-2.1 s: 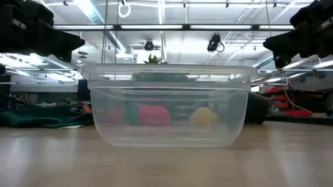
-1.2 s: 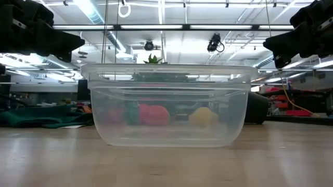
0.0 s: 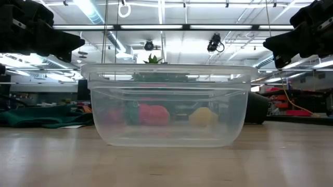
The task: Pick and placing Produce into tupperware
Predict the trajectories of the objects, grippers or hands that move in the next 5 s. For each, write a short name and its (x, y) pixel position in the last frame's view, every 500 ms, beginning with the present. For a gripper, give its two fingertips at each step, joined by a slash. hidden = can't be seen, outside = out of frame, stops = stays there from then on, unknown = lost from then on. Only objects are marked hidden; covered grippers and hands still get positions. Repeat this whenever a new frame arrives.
robot's left gripper: (84, 43)/(80, 40) (84, 43)/(80, 40) (84, 43)/(80, 40) (84, 43)/(80, 40) (84, 43)/(80, 40) (84, 43)/(80, 40) (84, 41)/(81, 39) (85, 30)/(81, 26) (84, 30)/(81, 26) (85, 22)/(82, 18) (95, 33)/(93, 30)
robot's right gripper: (265, 43)/(265, 44) (265, 43)/(265, 44) (265, 43)/(265, 44) (265, 43)/(265, 44) (265, 43)/(265, 44) (265, 43)/(264, 44) (265, 43)/(264, 44) (265, 38)/(264, 39) (265, 31)/(265, 32) (263, 21)/(262, 22) (226, 28)/(226, 29)

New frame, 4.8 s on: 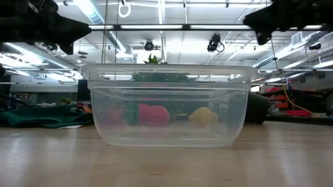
robot's left gripper: (91, 30)/(89, 27) (100, 31)/(98, 27) (117, 11)/(115, 8) (124, 37)/(125, 35) (108, 56)/(109, 55) (100, 68)/(103, 67) (100, 80)/(102, 81) stops
robot's right gripper: (243, 21)/(242, 22) (217, 31)/(217, 31) (217, 13)/(217, 13) (215, 27)/(215, 27) (209, 55)/(208, 57) (207, 57)/(206, 61) (204, 79)/(204, 84) (200, 95)/(205, 100) (199, 92)/(206, 100) (200, 95)/(208, 102) (197, 110)/(206, 116)

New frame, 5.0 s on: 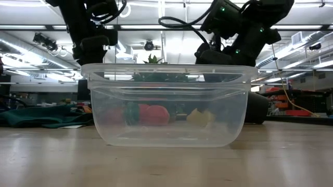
yellow lemon: (201, 117) (196, 117) (197, 117) (197, 108) (198, 99) (198, 89) (196, 52) (194, 41) (194, 41) (182, 37) (171, 34)
clear plastic tupperware: (169, 104) (169, 104) (161, 104) stops
robot's left gripper: (99, 81)/(103, 81) (99, 81)/(103, 81) (99, 81)/(104, 80) (99, 81)/(104, 80) (99, 81)/(104, 80) (100, 81)/(104, 80) (100, 81)/(104, 80) (124, 61)/(122, 57) outside (127, 39)/(122, 31) (113, 39)/(108, 32)
robot's right gripper: (197, 110)/(206, 116) (189, 111)/(198, 118) (184, 112)/(194, 119) (190, 117)/(195, 121) (189, 116)/(194, 119) (185, 85)/(188, 90) (188, 47)/(189, 56) (186, 35)/(186, 47) (186, 34)/(186, 46) (184, 22)/(182, 37) (166, 31)/(165, 47)

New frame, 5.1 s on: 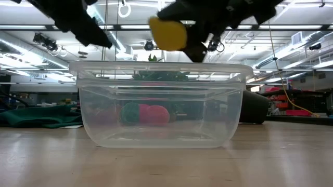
yellow lemon: (169, 33) (153, 72) (158, 84) (163, 96) (163, 104) (162, 112) (181, 117) (191, 118) stops
clear plastic tupperware: (161, 104) (161, 104) (161, 104) (161, 104) (155, 104) (150, 105) stops
robot's left gripper: (111, 46)/(107, 40) (105, 36)/(97, 27) (96, 34)/(87, 25) (96, 33)/(88, 24) (95, 36)/(87, 27) (95, 37)/(86, 28) (94, 38)/(86, 29) (97, 39)/(91, 32) (105, 41)/(102, 35) (115, 50)/(116, 46) (116, 65)/(118, 63)
robot's right gripper: (158, 26)/(156, 42) (143, 70)/(143, 78) (150, 83)/(151, 89) (154, 86)/(154, 91) (154, 107)/(154, 111) (153, 103)/(152, 109) (159, 97)/(155, 104) (179, 39)/(176, 46) (212, 38)/(211, 44) (211, 65)/(212, 69) (201, 60)/(202, 64)

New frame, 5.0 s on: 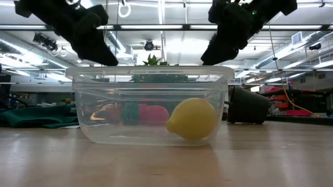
purple eggplant: (105, 116) (105, 116) (105, 116) (105, 116) (105, 116) (105, 116) (105, 116) (105, 116) (105, 116) (106, 111) (109, 103)
robot's left gripper: (116, 65)/(118, 63) (114, 74)/(116, 73) (103, 85)/(104, 86) (101, 103)/(97, 105) (105, 107)/(98, 110) (107, 107)/(96, 110) (105, 111)/(93, 113) (106, 120)/(94, 121) (105, 122)/(98, 123) (105, 122)/(98, 123) (111, 108)/(106, 108)
robot's right gripper: (201, 60)/(202, 64) (189, 57)/(190, 62) (182, 65)/(184, 69) stops

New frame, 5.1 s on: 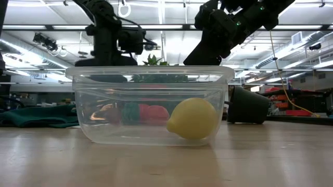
purple eggplant: (109, 101) (113, 78) (122, 54) (141, 40) (155, 31) (161, 48) (160, 63) (159, 77) (159, 87) (159, 97) (159, 102)
robot's left gripper: (110, 106)/(104, 106) (112, 90)/(103, 88) (126, 62)/(118, 59) (148, 49)/(141, 45) (162, 44)/(156, 37) (166, 65)/(162, 59) (167, 73)/(166, 66) (165, 91)/(165, 86) (162, 110)/(162, 108) (164, 114)/(165, 112) (165, 113)/(167, 110)
robot's right gripper: (184, 64)/(185, 69) (186, 60)/(186, 66) (199, 32)/(197, 38) (229, 16)/(224, 27) (232, 7)/(227, 18) (241, 10)/(234, 21) (241, 12)/(235, 23) (242, 18)/(236, 29) stops

